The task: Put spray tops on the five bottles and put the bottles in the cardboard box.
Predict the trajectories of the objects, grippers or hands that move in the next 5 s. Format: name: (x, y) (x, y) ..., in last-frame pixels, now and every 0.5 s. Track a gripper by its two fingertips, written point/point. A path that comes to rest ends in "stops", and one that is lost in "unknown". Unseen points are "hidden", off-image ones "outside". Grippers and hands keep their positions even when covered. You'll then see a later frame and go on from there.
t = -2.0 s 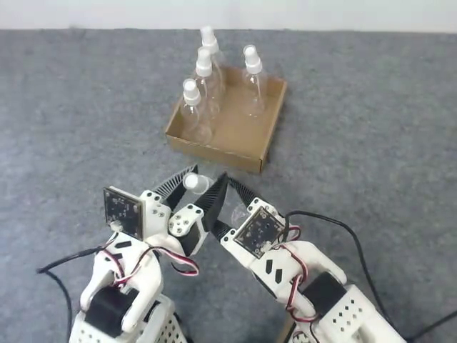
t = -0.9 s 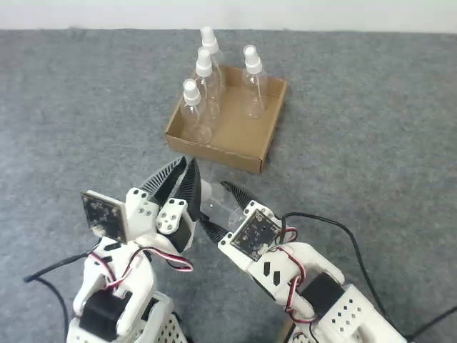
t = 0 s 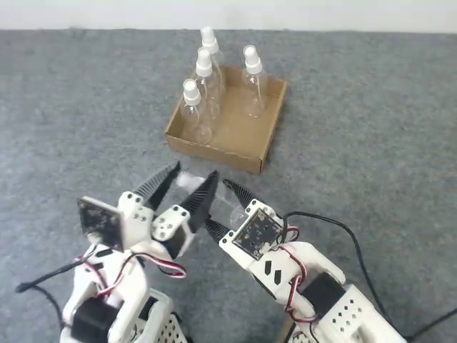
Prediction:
clear spray bottle with white top: (214, 197) (218, 198) (222, 198) (225, 198) (227, 197) (229, 191) (232, 182) (248, 162) (242, 142) (235, 122) (232, 110)
left gripper: (179, 161)/(217, 170) (173, 156)/(211, 163) (168, 150)/(205, 155) (165, 147)/(203, 152) (178, 155)/(215, 164) (154, 154)/(190, 157) (104, 148)/(140, 137) (106, 144)/(141, 133) stops
right gripper: (199, 210)/(223, 179) (200, 207)/(224, 177) (200, 203)/(226, 174) (201, 202)/(227, 172) (204, 207)/(229, 172) (209, 202)/(234, 169) (214, 191)/(242, 164) (227, 165)/(261, 141) (223, 143)/(255, 126) (218, 122)/(249, 111) (217, 109)/(247, 102)

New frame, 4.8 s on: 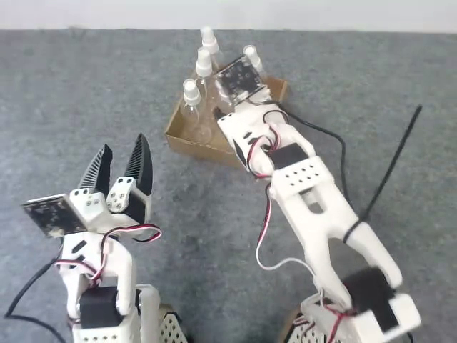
clear spray bottle with white top: (231, 110) (234, 110) (237, 110) (241, 108) (244, 111) hidden (249, 112) stops
right gripper: (216, 109)/(246, 101) (220, 110)/(250, 104) (224, 111)/(253, 106) (226, 109)/(257, 105) (226, 112)/(258, 108) (231, 117)/(261, 113) (233, 122)/(263, 116) (234, 126)/(265, 120) (237, 129)/(268, 124) (238, 132)/(270, 126) (239, 133)/(271, 126)

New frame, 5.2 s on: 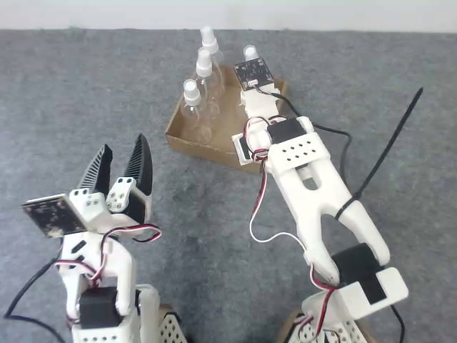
left gripper: (106, 144)/(141, 133) (106, 144)/(141, 133) (113, 143)/(126, 139) (116, 142)/(125, 140) (119, 141)/(123, 141) (112, 140)/(116, 140) (104, 137)/(108, 137) (102, 154)/(106, 153) (111, 166)/(115, 165) (131, 173)/(135, 172) (143, 193)/(156, 191)
right gripper: (239, 133)/(271, 126) (248, 134)/(277, 128) (256, 134)/(271, 131) (265, 137)/(277, 135) (274, 140)/(282, 139) (294, 151)/(301, 151) (314, 164)/(321, 165) (310, 181)/(316, 183) (303, 198)/(310, 199) (298, 209)/(304, 209) (298, 221)/(305, 222)

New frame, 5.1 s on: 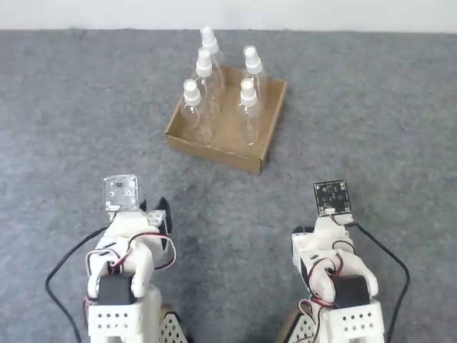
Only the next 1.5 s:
left gripper: (145, 199)/(163, 197) (138, 215)/(154, 213) stops

